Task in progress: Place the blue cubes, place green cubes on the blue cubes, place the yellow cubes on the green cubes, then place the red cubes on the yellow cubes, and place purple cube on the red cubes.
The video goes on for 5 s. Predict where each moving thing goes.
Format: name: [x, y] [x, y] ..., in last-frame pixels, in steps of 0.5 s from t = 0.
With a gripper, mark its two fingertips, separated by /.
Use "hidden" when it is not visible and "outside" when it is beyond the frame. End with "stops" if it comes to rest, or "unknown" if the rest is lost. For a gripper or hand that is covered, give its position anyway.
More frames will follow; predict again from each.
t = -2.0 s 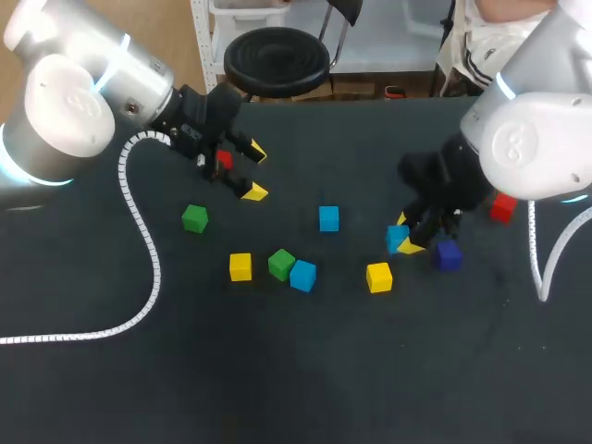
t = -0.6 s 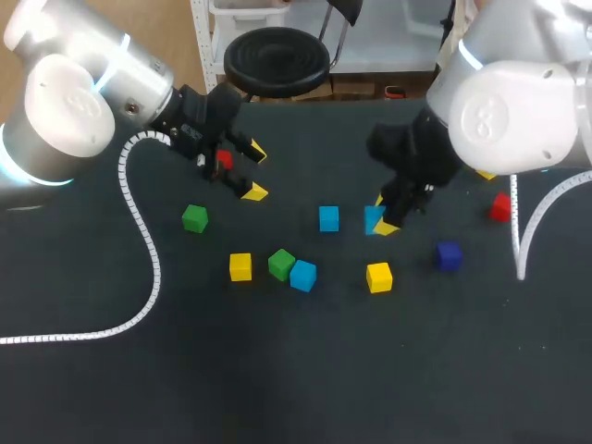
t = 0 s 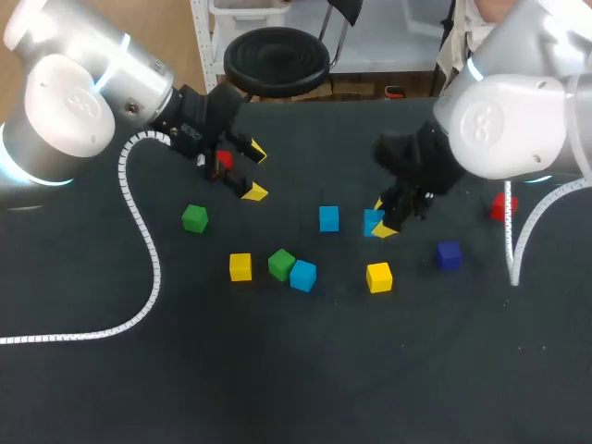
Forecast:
blue cube: [374, 223] [367, 226] [363, 227] [361, 225] [359, 223] [358, 222] [356, 220] stops
robot's right gripper: [378, 233]/[377, 220] [372, 236]/[370, 223] [367, 236]/[365, 224] [365, 235]/[362, 222] [362, 236]/[360, 224] [363, 232]/[360, 220] [359, 228]/[356, 216] [359, 228]/[356, 217] [359, 226]/[357, 214] [358, 228]/[356, 216] [360, 235]/[355, 212]

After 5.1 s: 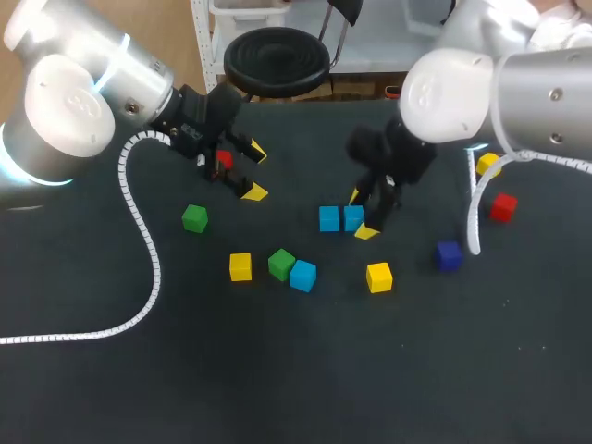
robot's right gripper: [361, 236]/[355, 209] [378, 228]/[369, 195] [410, 230]/[400, 194] [427, 239]/[416, 200] [456, 231]/[443, 188] [448, 209]/[431, 166] [429, 205]/[410, 167] [425, 200]/[406, 164] [415, 193]/[399, 155] stops

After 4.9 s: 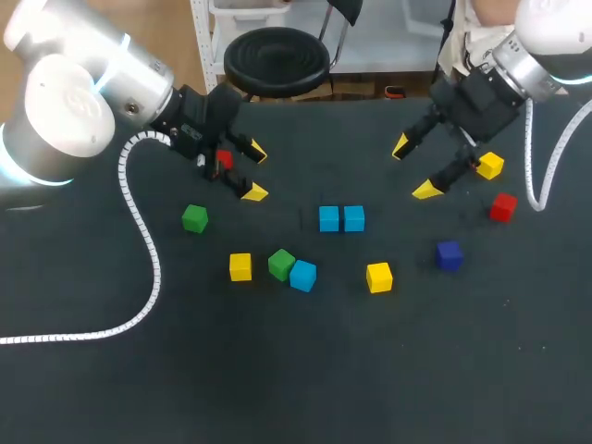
robot's left gripper: [262, 160]/[263, 194] [291, 185]/[271, 227] [287, 219]/[263, 261] [298, 245]/[274, 291] [305, 246]/[280, 291] [309, 248]/[284, 293] [325, 275]/[299, 326] [326, 261]/[308, 309] [311, 255]/[297, 301] [305, 258]/[293, 303] [305, 269]/[298, 295]

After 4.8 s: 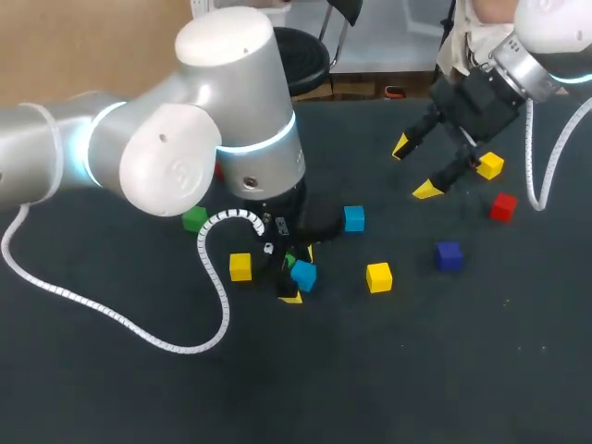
blue cube: [303, 276] [304, 286] [310, 317] [297, 334] [294, 338] [294, 338] [294, 338] [295, 337] [297, 332] [301, 325] [301, 325]
robot's left gripper: [306, 261]/[295, 300] [304, 275]/[300, 290] [310, 308]/[309, 325] [295, 321]/[296, 343] [283, 302]/[287, 353] [279, 304]/[278, 352] [280, 306]/[281, 355] [280, 307]/[282, 351] [284, 309]/[285, 346] [286, 316]/[285, 339] [299, 296]/[292, 349]

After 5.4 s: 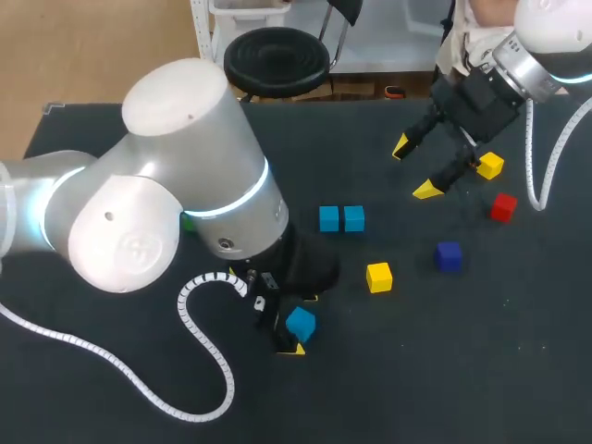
blue cube: [301, 325] [301, 326] [294, 330] [291, 331] [292, 331] [292, 330] [293, 328] [293, 319] [292, 297] [298, 285] [297, 278]
robot's left gripper: [310, 300]/[297, 350] [306, 309]/[299, 336] [297, 317]/[295, 335] [295, 304]/[290, 347] [288, 297]/[280, 350] [284, 306]/[279, 337] [286, 311]/[282, 332] [281, 311]/[280, 329] [286, 281]/[285, 299] [289, 272]/[287, 289] [289, 272]/[287, 290]

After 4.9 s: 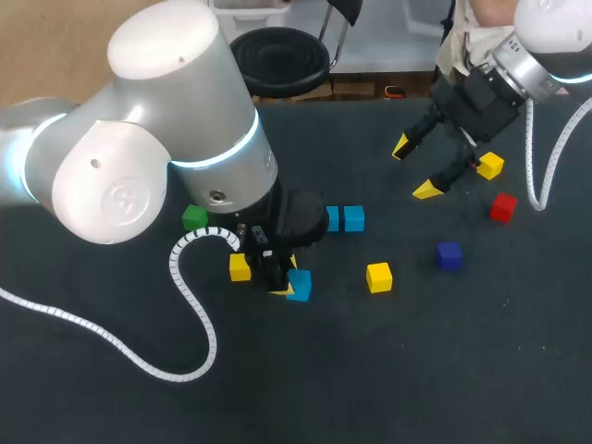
blue cube: [298, 285] [295, 253] [301, 231] [301, 228] [299, 225] [294, 221] [297, 220] [299, 225] [304, 226] stops
robot's left gripper: [289, 272]/[287, 290] [285, 240]/[285, 257] [290, 220]/[291, 237] [293, 219]/[295, 235] [288, 210]/[291, 225] [284, 210]/[288, 225] [287, 208]/[291, 223] [287, 216]/[290, 230] [294, 218]/[297, 233] stops

